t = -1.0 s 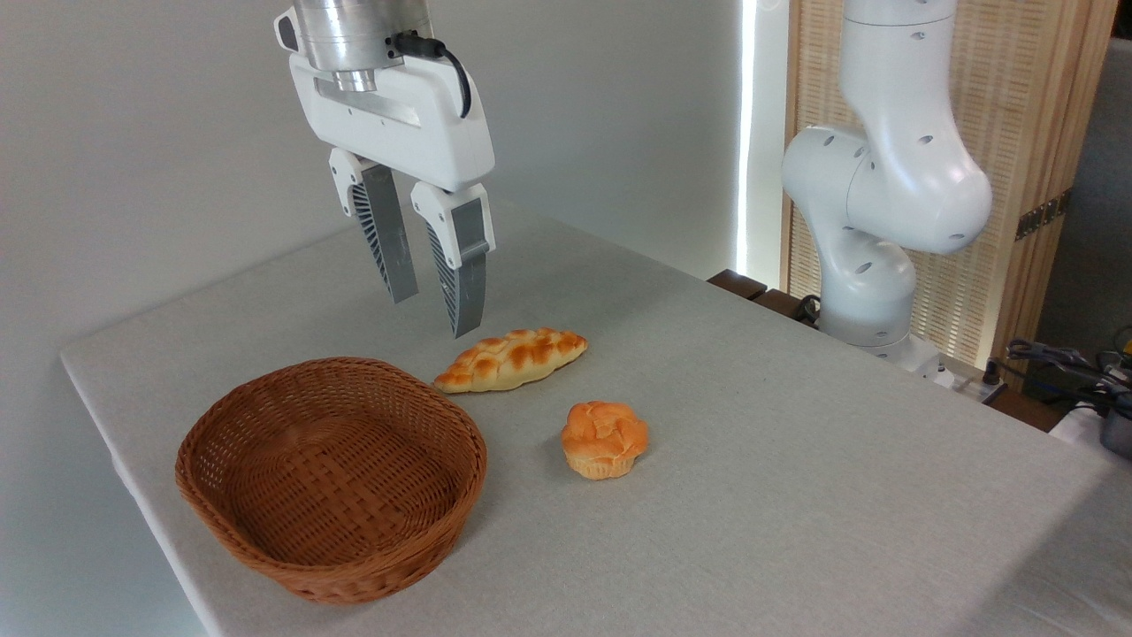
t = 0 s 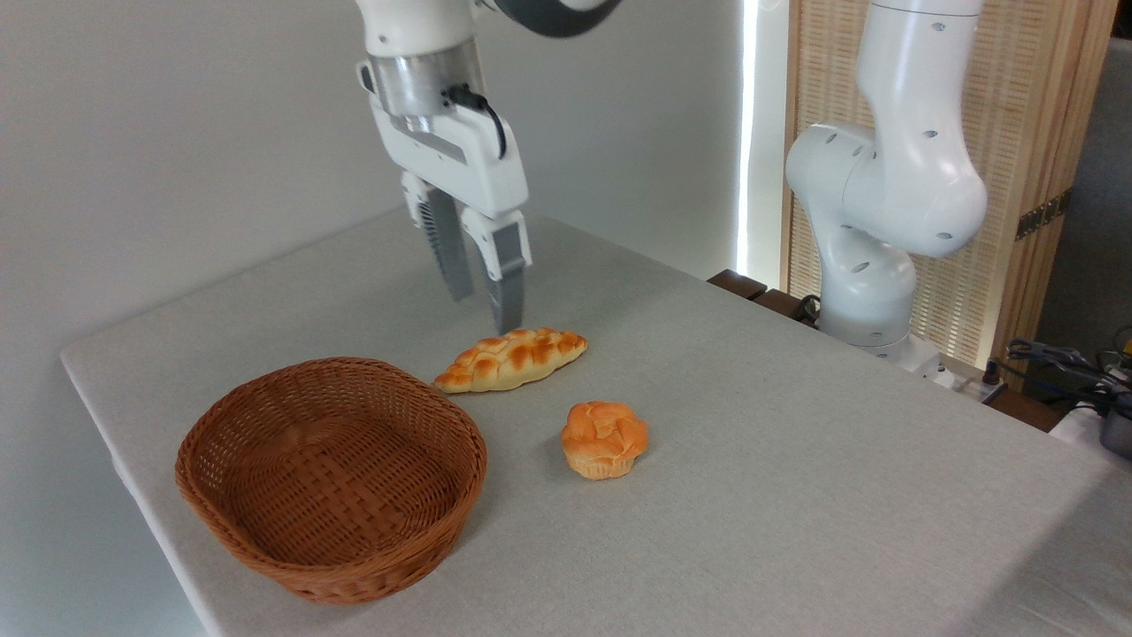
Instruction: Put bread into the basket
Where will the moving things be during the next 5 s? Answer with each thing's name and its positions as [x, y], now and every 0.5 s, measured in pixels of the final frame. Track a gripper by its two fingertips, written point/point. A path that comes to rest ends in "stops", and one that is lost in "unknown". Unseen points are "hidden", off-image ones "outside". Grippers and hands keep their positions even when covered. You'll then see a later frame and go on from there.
round orange muffin bread: [605, 441] [605, 441] [605, 441] [605, 441] [600, 436] [533, 430] [384, 430] [384, 458] [394, 467] [375, 499] [375, 499]
white robot gripper with gray fingers: [463, 297]/[509, 331] [561, 386]/[605, 416] [582, 419]/[626, 448] [587, 425]/[627, 452] [586, 421]/[618, 441] [523, 411]/[546, 426] [377, 407]/[400, 426] [377, 442]/[402, 464] [386, 451]/[414, 474] [380, 430]/[418, 472] [377, 365]/[427, 405]

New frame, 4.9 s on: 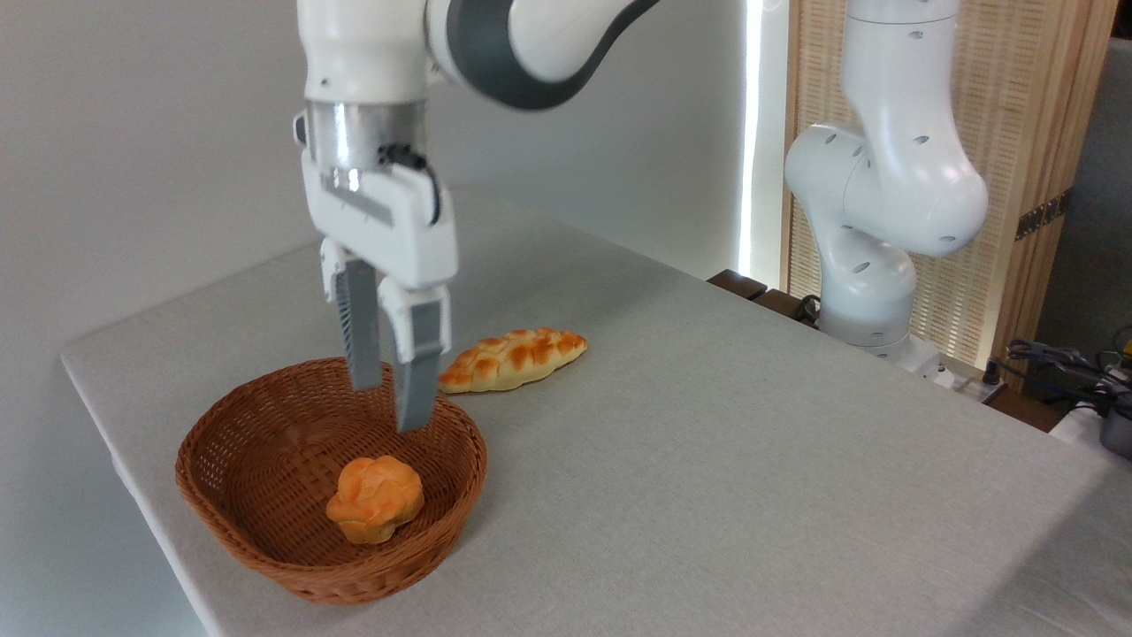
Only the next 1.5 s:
white robot gripper with gray fingers: [366, 386]/[414, 426] [419, 283]/[479, 318] [422, 297]/[483, 329] [428, 301]/[492, 336]

